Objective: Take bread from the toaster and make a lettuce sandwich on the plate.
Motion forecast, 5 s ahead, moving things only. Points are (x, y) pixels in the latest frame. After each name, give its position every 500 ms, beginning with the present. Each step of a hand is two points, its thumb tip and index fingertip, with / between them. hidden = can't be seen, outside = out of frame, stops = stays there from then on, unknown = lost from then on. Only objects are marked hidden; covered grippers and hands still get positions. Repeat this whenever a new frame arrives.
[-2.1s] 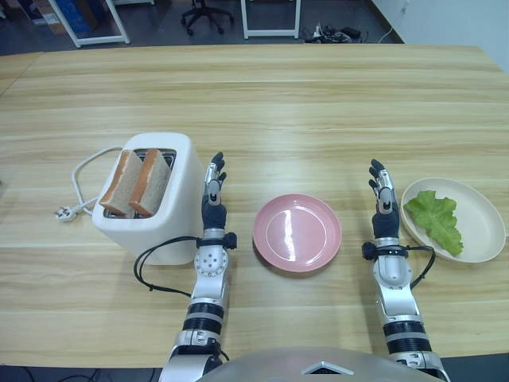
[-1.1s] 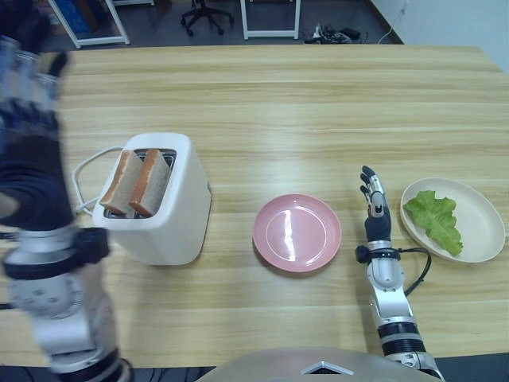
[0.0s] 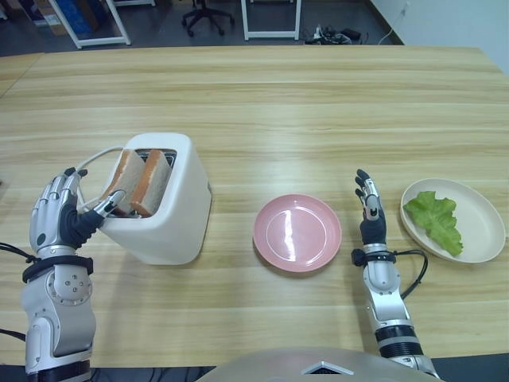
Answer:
slice of bread: (125, 185) (129, 181) (142, 140) (264, 123) (301, 229) (295, 233) stops
green lettuce leaf: (434, 219) (434, 219) (434, 219) (434, 219) (434, 219) (434, 219) (434, 219) (438, 213) (442, 206) (429, 194) (347, 176)
left robot hand: (123, 193)/(85, 172) (130, 197)/(117, 178) (120, 150)/(102, 131) (229, 128)/(220, 102) (293, 212)/(287, 194) (287, 201)/(273, 168) (262, 193)/(248, 151) (257, 193)/(243, 149) (258, 193)/(243, 149) (259, 194)/(244, 150) (261, 193)/(247, 151)
right robot hand: (373, 211)/(359, 170) (374, 213)/(360, 171) (375, 212)/(361, 171) (386, 205)/(374, 166) (413, 203)/(402, 163) (419, 201)/(415, 159) (453, 181)/(485, 135) (458, 189)/(487, 152) (456, 204)/(471, 179) (440, 207)/(444, 191) (367, 181)/(368, 163)

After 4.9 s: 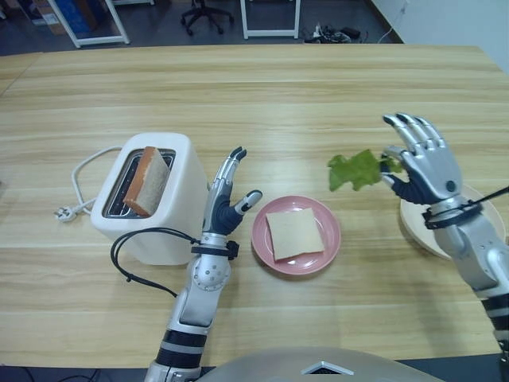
slice of bread: (149, 183) (149, 183) (149, 183) (149, 183) (149, 183) (148, 181) (139, 146) (277, 145) (303, 213) (292, 218) (291, 217)
green lettuce leaf: (361, 169) (291, 205) (294, 233) stops
left robot hand: (260, 193)/(246, 151) (265, 193)/(251, 152) (266, 196)/(251, 154) (258, 193)/(233, 127) (191, 200)/(146, 150) (154, 198)/(123, 177) (131, 157)/(100, 143) (241, 141)/(216, 126) (286, 198)/(270, 192) (278, 204)/(262, 196) (279, 201)/(265, 195)
right robot hand: (383, 171)/(385, 152) (305, 220)/(299, 205) (309, 251)/(303, 228) (356, 219)/(353, 167) (401, 199)/(395, 150) (403, 198)/(398, 153) (399, 203)/(396, 158) (420, 193)/(418, 150) (411, 197)/(410, 157) (350, 227)/(352, 179) (303, 278)/(296, 227)

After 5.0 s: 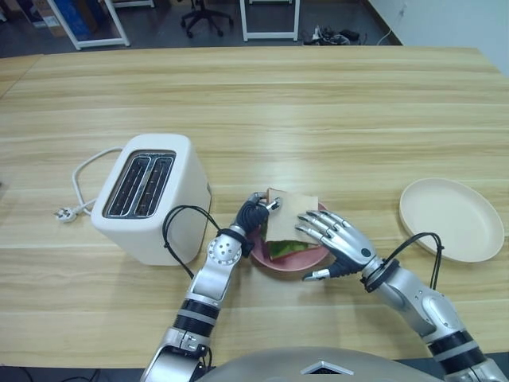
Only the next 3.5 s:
slice of bread: (289, 232) (279, 229) (278, 235) (277, 240) (279, 238) (282, 232) (286, 212) (288, 200)
slice of bread: (291, 217) (278, 220) (277, 225) (276, 231) (278, 229) (281, 224) (285, 203) (288, 191)
green lettuce leaf: (292, 234) (282, 232) (280, 237) (278, 242) (281, 240) (283, 234) (287, 213) (289, 201)
pink plate: (290, 232) (281, 229) (279, 235) (277, 241) (279, 239) (282, 234) (286, 214) (289, 202)
left robot hand: (279, 201)/(265, 195) (277, 208)/(254, 194) (257, 205)/(233, 175) (237, 201)/(211, 155) (239, 242)/(225, 210) (242, 268)/(237, 245) (246, 233)/(241, 198) (248, 212)/(243, 170)
right robot hand: (303, 278)/(296, 227) (294, 276)/(282, 229) (316, 255)/(309, 191) (338, 234)/(337, 152) (327, 257)/(329, 217) (324, 269)/(327, 259) (355, 238)/(346, 211) (374, 219)/(358, 183)

